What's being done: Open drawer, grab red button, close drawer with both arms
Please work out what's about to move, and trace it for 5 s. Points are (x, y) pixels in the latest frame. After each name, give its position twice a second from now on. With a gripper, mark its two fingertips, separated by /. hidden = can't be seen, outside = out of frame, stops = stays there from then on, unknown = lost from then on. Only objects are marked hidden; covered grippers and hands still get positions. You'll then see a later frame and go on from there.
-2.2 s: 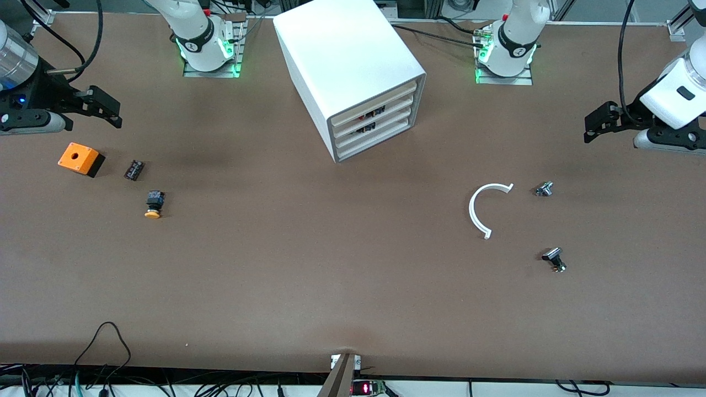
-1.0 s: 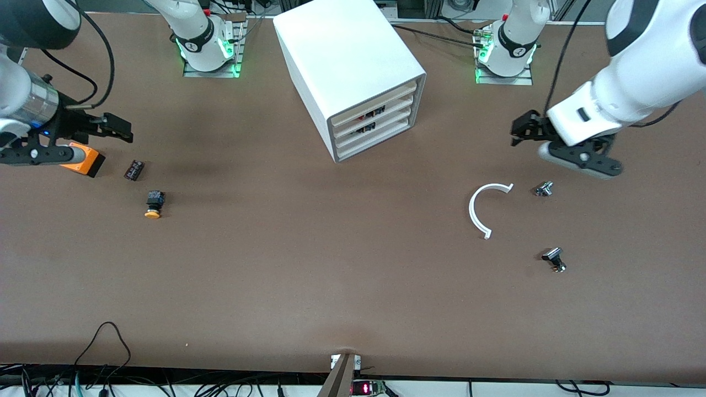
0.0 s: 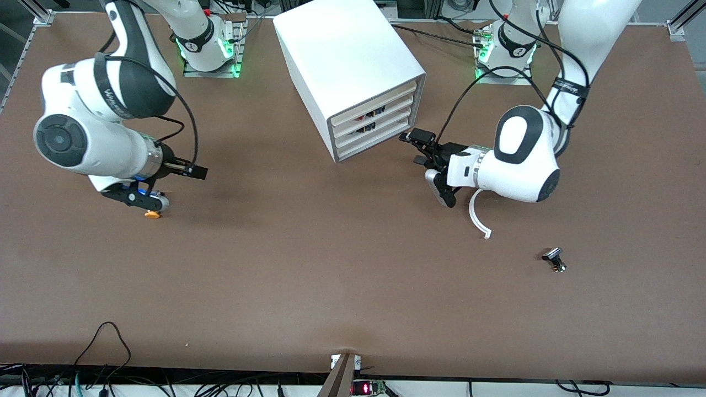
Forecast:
red push button: (372, 112) (372, 112) (372, 112) (372, 112) (372, 112) (373, 114) (380, 128) (392, 152) (395, 160) stops
white drawer: (363, 89) (363, 89) (363, 89) (363, 89) (363, 89) (364, 92) (371, 107) (382, 130) (386, 138) stops
robot's left gripper: (400, 136)/(412, 157) (396, 118)/(402, 135) (394, 110)/(397, 127) (393, 105)/(394, 117) (388, 103)/(389, 110) (388, 105)/(388, 107) (395, 123)/(395, 125) (409, 148)/(409, 150) (416, 160)/(417, 166) (441, 167)/(444, 182) (460, 173)/(471, 186)
robot's right gripper: (168, 162)/(202, 173) (211, 163)/(243, 180) (246, 164)/(274, 185) (270, 165)/(295, 191) (281, 170)/(303, 198) (293, 173)/(314, 202) (322, 171)/(340, 201) (366, 153)/(385, 180) (385, 141)/(405, 165) (393, 146)/(412, 170) (400, 154)/(410, 166)

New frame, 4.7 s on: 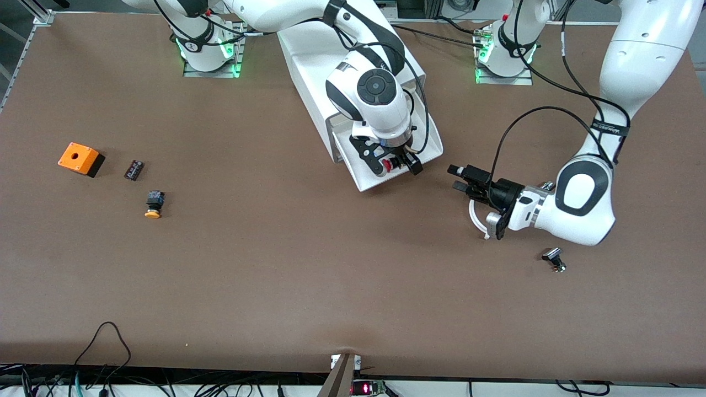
red push button: (396, 161) (389, 165) (364, 179) (312, 197) (243, 216) (206, 221) (195, 215) stops
white drawer: (386, 139) (386, 139) (386, 139) (386, 139) (386, 139) (382, 131) (374, 115) (368, 102) (365, 93) stops
robot's left gripper: (448, 169)/(453, 183) (463, 176)/(477, 188) (460, 175)/(484, 181) (452, 198)/(482, 194) (405, 201)/(434, 189) (389, 184)/(416, 172) (379, 163)/(407, 153) (368, 144)/(396, 136) (362, 134)/(390, 126) stops
robot's right gripper: (395, 147)/(413, 170) (400, 155)/(408, 165) (383, 165)/(392, 175) (317, 186)/(330, 194) (236, 203)/(251, 205) (191, 210)/(205, 210) (181, 206)/(194, 206) (182, 204)/(194, 203) (180, 205)/(198, 204) (165, 212)/(194, 209) (145, 203)/(176, 199)

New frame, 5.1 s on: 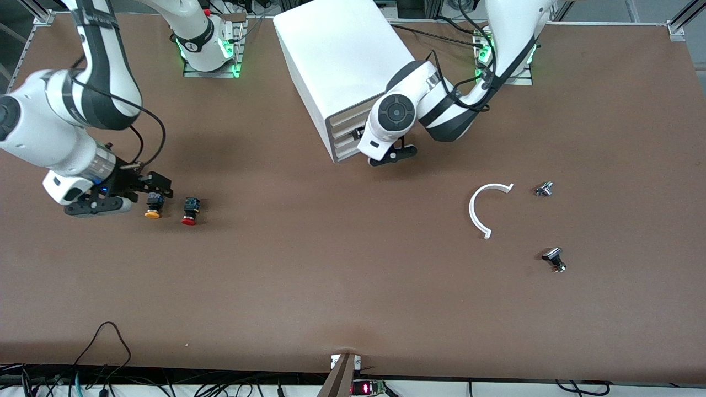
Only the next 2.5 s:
robot's left gripper: (363, 134)/(391, 126) (387, 159)/(417, 151) (441, 174)/(478, 171) (518, 180)/(559, 183) (585, 163)/(631, 166) (577, 158)/(622, 160)
robot's right gripper: (136, 198)/(168, 195) (114, 166)/(151, 163) (82, 132)/(123, 131) (74, 120)/(117, 120) (66, 113)/(110, 113) (68, 113)/(113, 113)

